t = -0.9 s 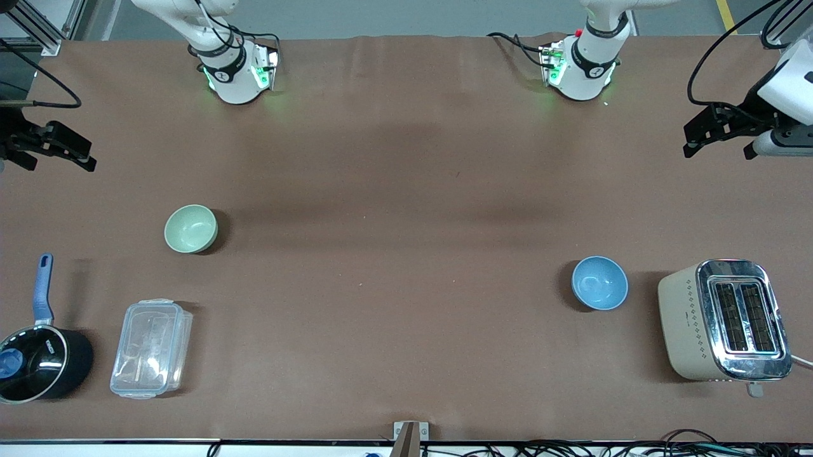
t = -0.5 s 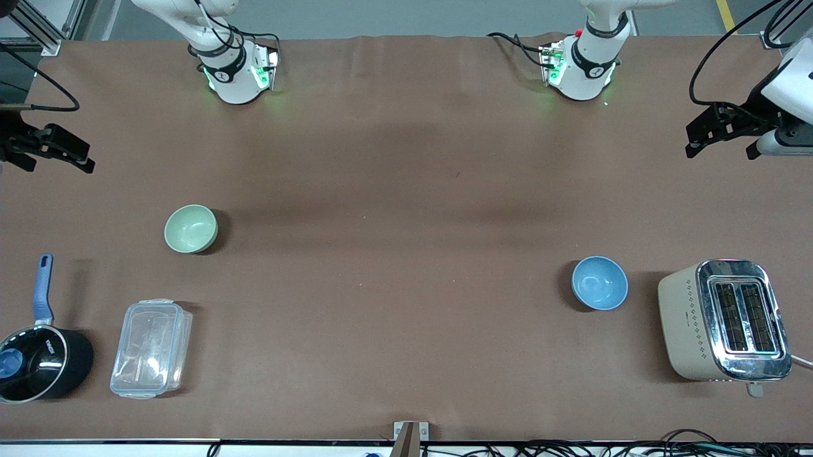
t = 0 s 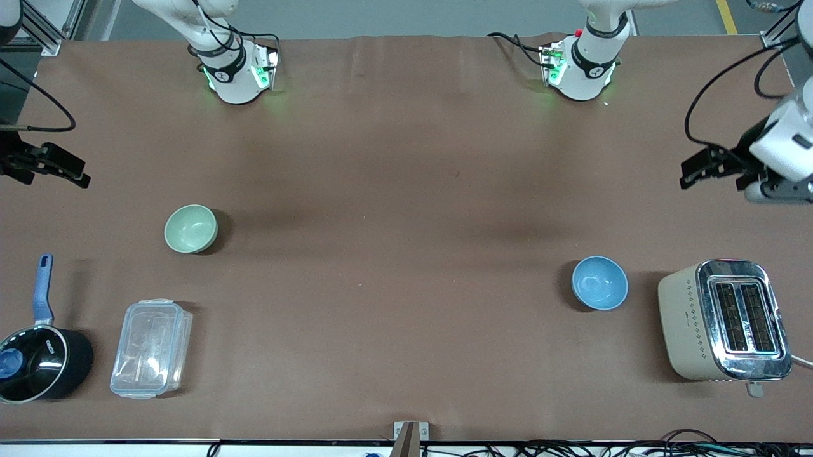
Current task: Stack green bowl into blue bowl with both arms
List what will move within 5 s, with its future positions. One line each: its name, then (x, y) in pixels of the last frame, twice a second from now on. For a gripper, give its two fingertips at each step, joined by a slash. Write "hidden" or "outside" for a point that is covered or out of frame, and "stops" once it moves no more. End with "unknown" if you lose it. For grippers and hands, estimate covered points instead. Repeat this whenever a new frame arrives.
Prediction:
blue bowl: (600, 283) (600, 283) (600, 283) (600, 283) (601, 282) (598, 279) (552, 275) (500, 261) (447, 248) (394, 234) (393, 234)
robot's left gripper: (684, 184)/(735, 185) (649, 239)/(691, 240) (628, 271)/(666, 272) (615, 279)/(645, 279) (617, 278)/(627, 278) (622, 282)/(623, 282) (575, 275)/(577, 275) (482, 250)/(483, 250) (438, 228)/(439, 228) (415, 227)/(416, 226) (408, 236)/(421, 233)
robot's right gripper: (35, 180)/(86, 183) (59, 201)/(103, 204) (106, 214)/(143, 216) (135, 225)/(167, 227) (154, 230)/(182, 233) (163, 224)/(189, 227) (169, 224)/(189, 227) (169, 227)/(184, 229) (177, 227)/(179, 227) (166, 220)/(167, 221) (120, 211)/(121, 211)

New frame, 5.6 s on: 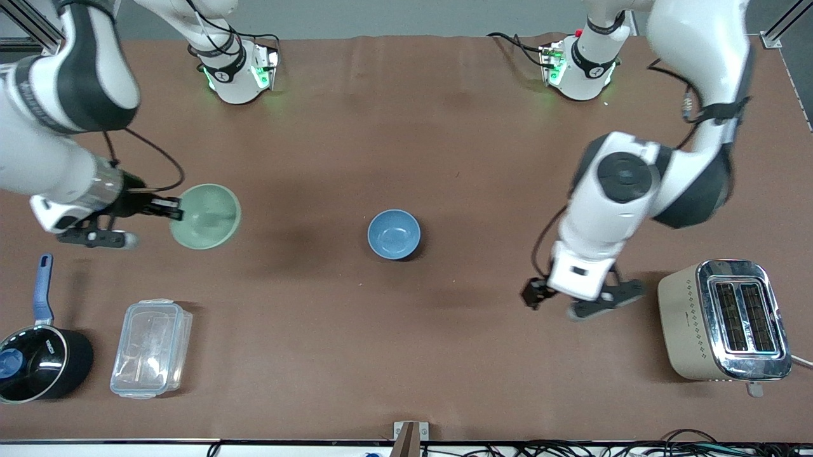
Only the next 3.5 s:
green bowl: (206, 216) (307, 221) (363, 229) (385, 230) (391, 232) stops
robot's left gripper: (534, 305)/(573, 290) (613, 300)/(657, 284) (672, 248)/(722, 240) (690, 185)/(742, 179) (679, 155)/(731, 152) (679, 153)/(731, 151) (687, 156)/(741, 155) (687, 159)/(741, 158)
robot's right gripper: (181, 215)/(183, 215) (286, 219)/(287, 220) (345, 228)/(347, 228) (361, 230)/(363, 230) (367, 228)/(369, 229) (357, 229)/(379, 232) (284, 224)/(323, 229) (164, 215)/(212, 218)

